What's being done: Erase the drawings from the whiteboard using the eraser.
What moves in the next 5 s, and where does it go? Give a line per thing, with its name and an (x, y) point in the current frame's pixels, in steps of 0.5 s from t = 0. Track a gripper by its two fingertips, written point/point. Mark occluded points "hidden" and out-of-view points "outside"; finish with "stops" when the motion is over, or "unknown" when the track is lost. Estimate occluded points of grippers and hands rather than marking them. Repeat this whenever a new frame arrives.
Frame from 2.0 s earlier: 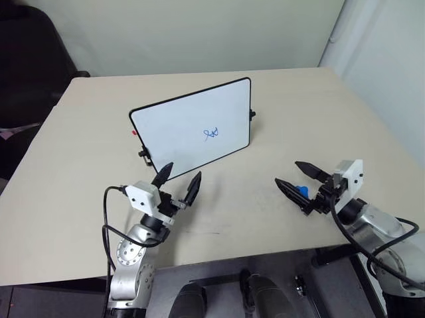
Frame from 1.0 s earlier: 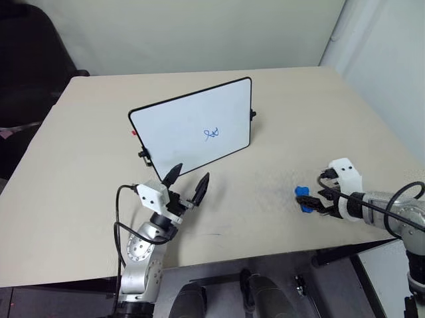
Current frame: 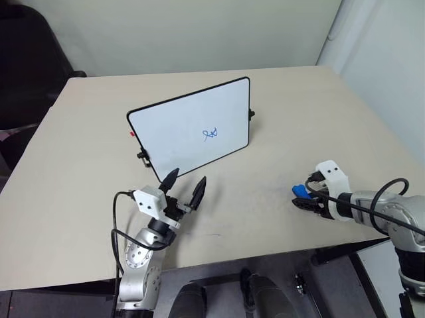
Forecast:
blue eraser: (303, 197) (296, 196) (265, 158) (233, 134) (211, 132) (212, 136) (209, 138) (187, 150) (196, 141) (203, 134) (199, 134)
left gripper: (179, 168)/(205, 176) (175, 169)/(202, 176) (169, 168)/(196, 175) (165, 165)/(193, 172) (161, 165)/(189, 172) (160, 166)/(188, 173) (158, 166)/(186, 173) (157, 166)/(185, 173) (158, 165)/(186, 171) stops
right gripper: (292, 201)/(307, 194) (290, 198)/(301, 192) (259, 160)/(270, 156) (226, 136)/(238, 134) (205, 134)/(216, 132) (207, 138)/(217, 135) (204, 141)/(214, 136) (182, 153)/(192, 147) (192, 144)/(202, 139) (198, 136)/(208, 132) (194, 136)/(204, 131)

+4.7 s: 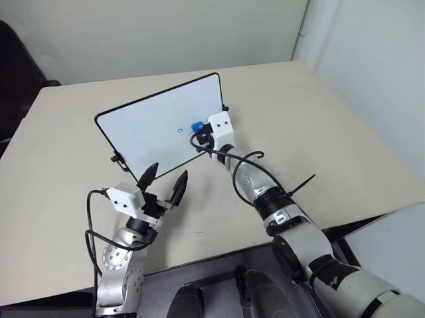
blue eraser: (201, 133) (198, 135) (196, 136) (196, 135) (187, 140) (194, 141) (184, 138) (186, 139) (198, 137) (175, 144) (190, 133)
left gripper: (159, 162)/(187, 170) (160, 163)/(188, 170) (162, 164)/(190, 171) (163, 164)/(191, 172) (163, 164)/(191, 171) (164, 164)/(192, 171) (164, 164)/(192, 171) (165, 164)/(193, 171) (166, 162)/(194, 170) stops
right gripper: (196, 135)/(206, 131) (193, 137)/(203, 132) (190, 138)/(200, 133) (191, 137)/(201, 132) (181, 142)/(191, 136) (189, 143)/(199, 137) (180, 141)/(190, 135) (181, 141)/(191, 136) (193, 139)/(203, 134) (170, 147)/(180, 140) (185, 135)/(195, 130)

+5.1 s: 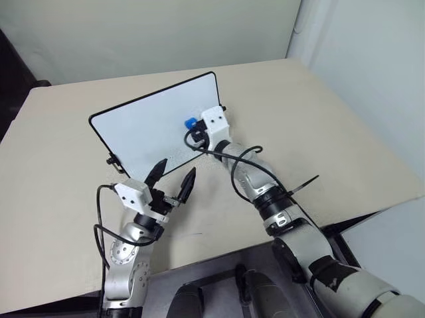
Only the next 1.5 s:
blue eraser: (195, 130) (240, 140) (285, 184) (290, 187)
left gripper: (167, 158)/(195, 167) (172, 157)/(199, 166) (177, 157)/(204, 167) (184, 157)/(211, 168)
right gripper: (191, 132)/(201, 127) (234, 142)/(245, 137) (279, 185)/(290, 181) (278, 163)/(296, 160)

